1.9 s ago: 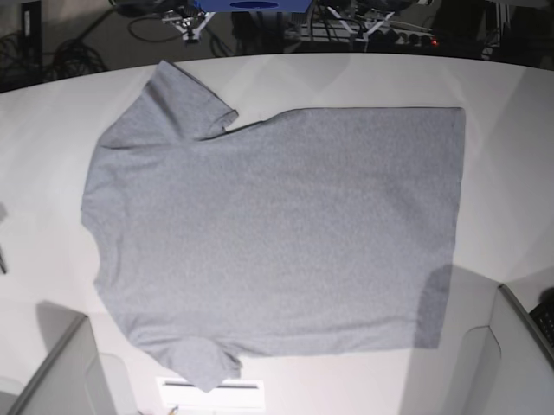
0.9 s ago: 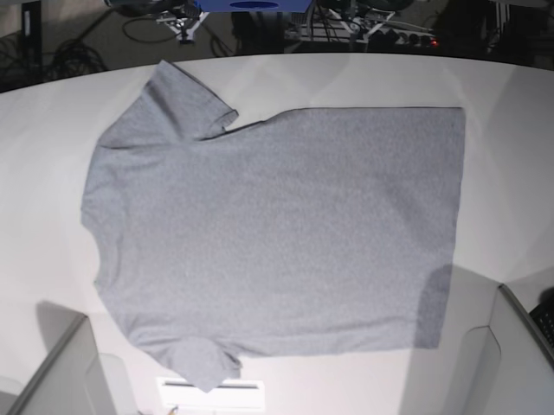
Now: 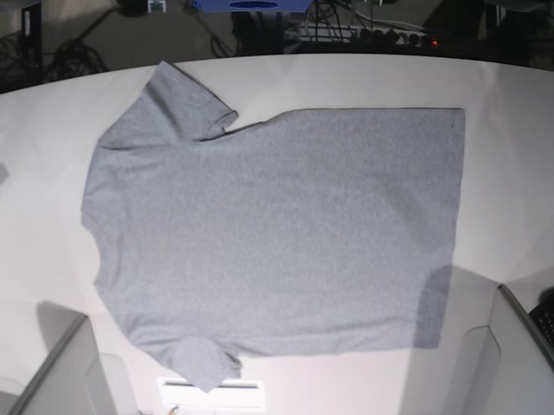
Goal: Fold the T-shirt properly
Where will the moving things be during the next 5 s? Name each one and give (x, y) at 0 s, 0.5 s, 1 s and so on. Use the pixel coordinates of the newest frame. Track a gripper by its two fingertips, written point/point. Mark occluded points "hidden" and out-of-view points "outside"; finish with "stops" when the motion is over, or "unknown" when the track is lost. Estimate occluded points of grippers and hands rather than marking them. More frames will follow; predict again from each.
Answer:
robot's left gripper: outside (393, 8)/(393, 8) (416, 54)/(416, 54) (467, 79)/(467, 79) (494, 88)/(476, 92) (492, 98)/(474, 106) (499, 104)/(484, 116) (470, 111)/(457, 124) (458, 123)/(446, 134) (449, 129)/(448, 130) (453, 123)/(452, 123)
robot's right gripper: outside (141, 13)/(141, 13) (121, 83)/(121, 82) (126, 138)/(111, 125) (112, 134)/(101, 117) (147, 133)/(136, 118) (141, 120)/(141, 120) (142, 120)/(142, 120) (143, 120)/(142, 120) (142, 120)/(142, 120) (141, 112)/(141, 112)

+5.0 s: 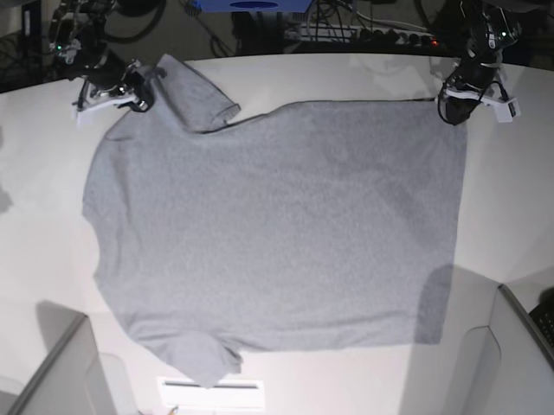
grey T-shirt: (270, 224) (269, 222) (269, 225) (269, 231) (269, 238) (270, 246) (270, 253) (269, 257) stops
robot's left gripper: (453, 123)/(452, 123) (455, 130)/(454, 130) (451, 151)/(450, 151) (455, 172)/(454, 172) (456, 182)/(454, 183) (455, 191)/(454, 191) (457, 205)/(456, 205) (456, 207)/(455, 208) (456, 209)/(455, 210) (455, 214)/(454, 215) (459, 217)/(458, 217)
robot's right gripper: (141, 112)/(141, 112) (136, 126)/(136, 125) (141, 149)/(141, 148) (139, 185)/(139, 184) (145, 198)/(145, 197) (139, 213)/(139, 212) (136, 227)/(136, 226) (141, 230)/(141, 229) (157, 235)/(157, 235) (146, 237)/(145, 236) (147, 240)/(146, 239)

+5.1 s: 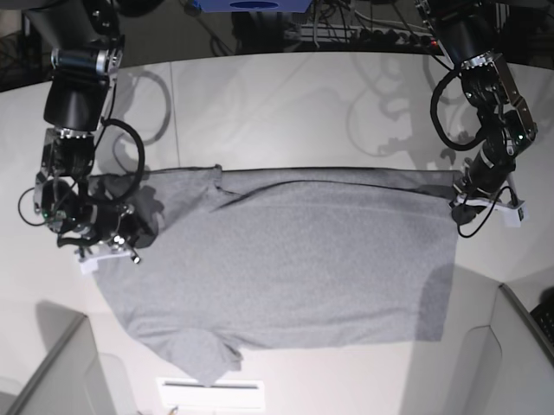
grey T-shirt: (269, 259) (269, 260) (269, 260) (269, 260) (269, 260) (269, 260) (269, 260) (269, 260) (269, 260) (270, 262) (267, 273)
robot's left gripper: (459, 222)/(458, 222) (458, 219)/(457, 220) (455, 222)/(454, 223) (468, 248)/(452, 263) (484, 210)/(473, 225) (483, 170)/(474, 186) (457, 184)/(449, 199) (458, 184)/(449, 199) (457, 183)/(449, 199) (444, 191)/(443, 192) (465, 253)/(464, 254)
robot's right gripper: (145, 245)/(145, 245) (147, 244)/(147, 244) (151, 248)/(144, 236) (146, 259)/(136, 247) (84, 221)/(79, 207) (83, 177)/(82, 161) (83, 166)/(82, 151) (87, 193)/(85, 178) (96, 202)/(94, 188) (95, 192)/(95, 192) (81, 247)/(81, 246)

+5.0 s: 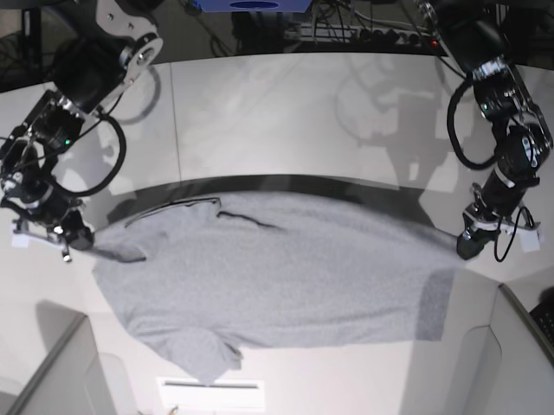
grey T-shirt: (267, 273) (268, 287) (278, 253) (277, 214) (279, 189) (278, 177) stops
robot's left gripper: (465, 253)/(464, 254) (486, 255)/(486, 256) (480, 198)/(479, 199) (471, 136)/(470, 137) (469, 106)/(468, 106) (469, 96)/(468, 96) (469, 96)/(468, 96) (469, 95)/(468, 96) (512, 89)/(491, 105) (549, 141)/(527, 158) (508, 204)/(477, 213)
robot's right gripper: (81, 247)/(81, 246) (69, 263)/(69, 262) (83, 200)/(83, 199) (82, 147)/(82, 147) (86, 122)/(86, 122) (88, 102)/(88, 101) (86, 101)/(86, 100) (87, 99)/(87, 99) (84, 102)/(81, 83) (71, 173)/(65, 155) (115, 280)/(102, 265)

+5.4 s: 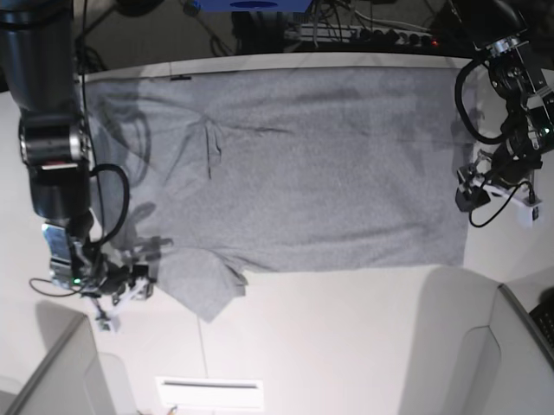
robot's left gripper: (489, 198)/(460, 209) (488, 203)/(460, 215) (487, 194)/(458, 206) (488, 217)/(460, 231) (481, 252)/(452, 262) (474, 260)/(444, 268) (463, 263)/(443, 268) (487, 270)/(453, 285) (478, 259)/(444, 273) (458, 262)/(435, 272) (443, 260)/(442, 261)
robot's right gripper: (144, 299)/(121, 296) (154, 286)/(131, 287) (154, 279)/(131, 279) (150, 279)/(149, 279) (150, 279)/(150, 279) stops

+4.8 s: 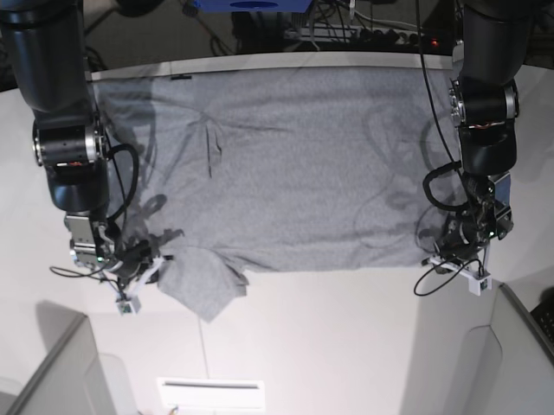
grey T-shirt: (278, 174) (278, 174) (278, 174) (279, 174) (279, 173) (278, 170) (279, 166) (281, 161) (282, 155) (282, 148) (283, 146)
robot's left gripper: (438, 264)/(437, 265) (444, 261)/(442, 261) (456, 270)/(454, 270) (455, 268)/(453, 268) (466, 252)/(464, 253) (478, 251)/(476, 252) (477, 235)/(475, 235) (475, 237)/(473, 237) (488, 232)/(486, 232) (486, 227)/(484, 228) (490, 213)/(488, 214)
robot's right gripper: (153, 276)/(152, 276) (157, 278)/(157, 278) (144, 284)/(143, 284) (140, 288)/(139, 288) (134, 280)/(134, 280) (136, 279)/(135, 279) (128, 269)/(127, 269) (126, 258)/(126, 258) (111, 245)/(111, 245) (99, 239)/(99, 239) (100, 218)/(99, 218)

